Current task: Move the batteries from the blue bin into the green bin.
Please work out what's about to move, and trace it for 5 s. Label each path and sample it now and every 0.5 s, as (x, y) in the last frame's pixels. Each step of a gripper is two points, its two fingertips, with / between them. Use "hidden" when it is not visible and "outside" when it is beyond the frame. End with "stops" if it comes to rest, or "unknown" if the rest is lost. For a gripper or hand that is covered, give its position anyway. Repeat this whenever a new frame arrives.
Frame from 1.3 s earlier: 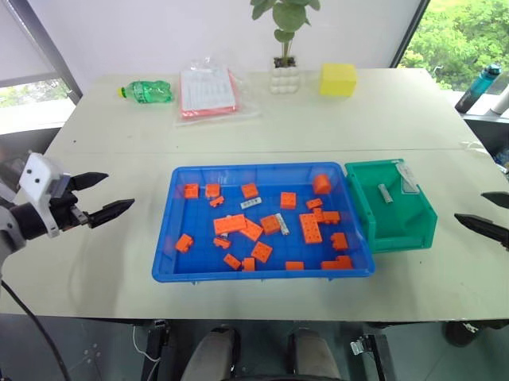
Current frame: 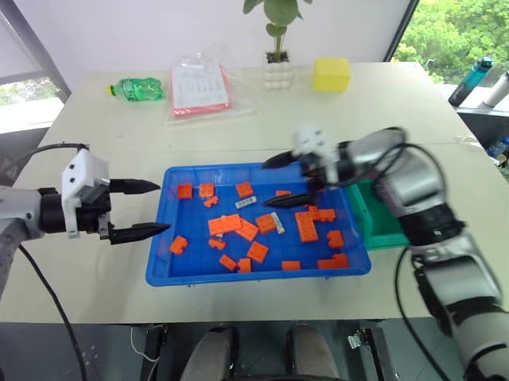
grey battery: (220, 230) (219, 229) (217, 229) (214, 228) (213, 227) (211, 228) (209, 231) (210, 232) (209, 232) (258, 226) (320, 218)
long orange brick: (224, 224) (221, 221) (218, 217) (187, 209) (188, 209) (186, 209) (185, 210) (185, 210) (185, 210) (188, 209) (191, 208)
long orange brick: (243, 227) (240, 227) (238, 228) (235, 228) (234, 228) (233, 228) (231, 229) (235, 232) (237, 231) (241, 232) (246, 235)
small orange brick: (217, 243) (215, 243) (212, 244) (210, 244) (209, 244) (208, 248) (206, 254) (206, 254) (206, 254) (208, 253) (210, 251)
left gripper: (161, 187)/(171, 226) (170, 193)/(179, 235) (174, 194)/(182, 237) (178, 193)/(187, 235) (181, 193)/(188, 234) (182, 193)/(190, 234) (182, 193)/(190, 235) (181, 199)/(189, 241) (177, 198)/(187, 241) (181, 192)/(191, 233) (187, 185)/(197, 225)
right gripper: (261, 167)/(263, 204) (234, 192)/(237, 220) (219, 208)/(220, 225) (202, 192)/(197, 215) (214, 197)/(208, 225) (213, 206)/(211, 236) (207, 210)/(212, 241) (200, 222)/(210, 248) (205, 223)/(210, 244) (259, 211)/(258, 229) (326, 197)/(318, 211)

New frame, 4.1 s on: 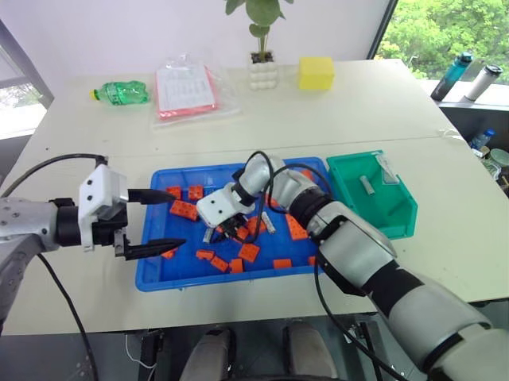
grey battery: (209, 233) (271, 225) (332, 217) (383, 219) hidden hidden (386, 220) (386, 220) (387, 219) (388, 219) hidden
grey battery: hidden hidden hidden (243, 200) (246, 201) (241, 202) (266, 176) (329, 191) (380, 214) (394, 221) hidden
grey battery: (268, 221) (271, 221) stops
long orange brick: (185, 210) (188, 209) (192, 208) (194, 206) (197, 206) (192, 207) stops
long orange brick: (237, 230) (242, 233) (247, 235) (251, 237) (254, 237) (249, 238) stops
square orange brick: (249, 252) (255, 255) (261, 258) (266, 260) stops
left gripper: (177, 198)/(187, 240) (182, 191)/(193, 232) (188, 183)/(198, 223) (193, 177)/(204, 215) (196, 178)/(205, 217) (195, 183)/(204, 223) (197, 180)/(207, 219) (202, 177)/(211, 216) (205, 177)/(214, 216) (203, 177)/(212, 217) (198, 178)/(208, 218)
right gripper: (206, 223)/(210, 243) (272, 209)/(270, 225) (339, 194)/(330, 208) (390, 162)/(368, 182) (259, 172)/(254, 198) (243, 194)/(242, 215) (270, 172)/(268, 184) (340, 177)/(330, 187) (339, 189)/(328, 210) (289, 197)/(289, 231) (272, 201)/(283, 234)

